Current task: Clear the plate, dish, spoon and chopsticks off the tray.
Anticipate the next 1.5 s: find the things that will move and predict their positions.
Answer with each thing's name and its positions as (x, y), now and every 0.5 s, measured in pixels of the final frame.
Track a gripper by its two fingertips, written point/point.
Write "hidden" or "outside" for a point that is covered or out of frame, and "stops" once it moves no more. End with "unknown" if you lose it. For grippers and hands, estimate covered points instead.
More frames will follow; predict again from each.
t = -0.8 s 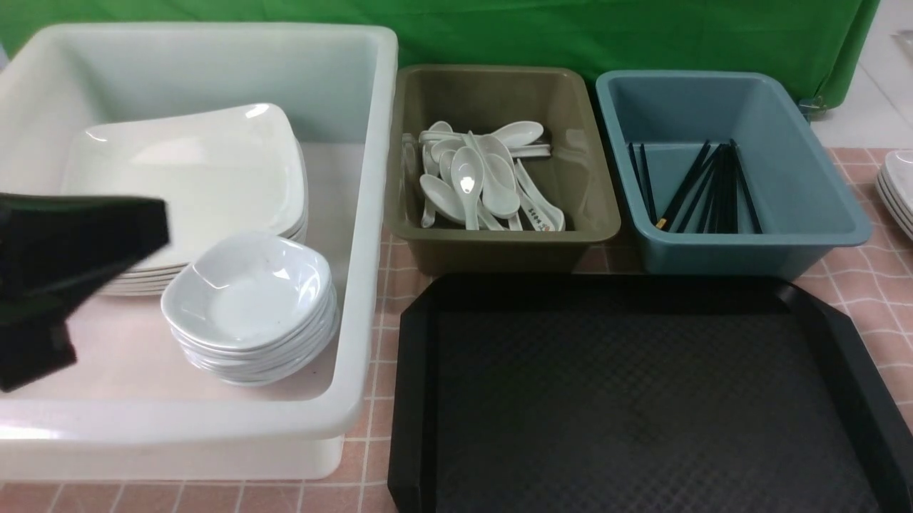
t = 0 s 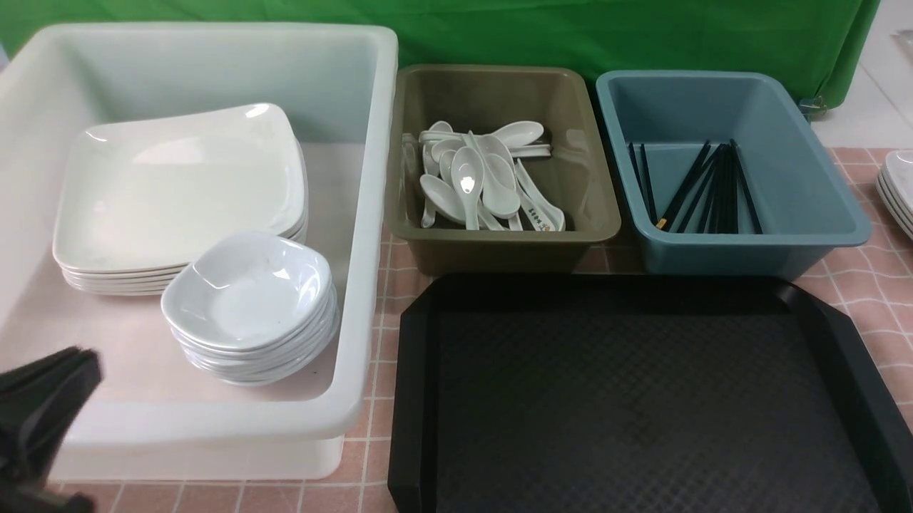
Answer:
robot's left gripper: (87, 358)/(90, 360) (5, 450)/(9, 450) stops

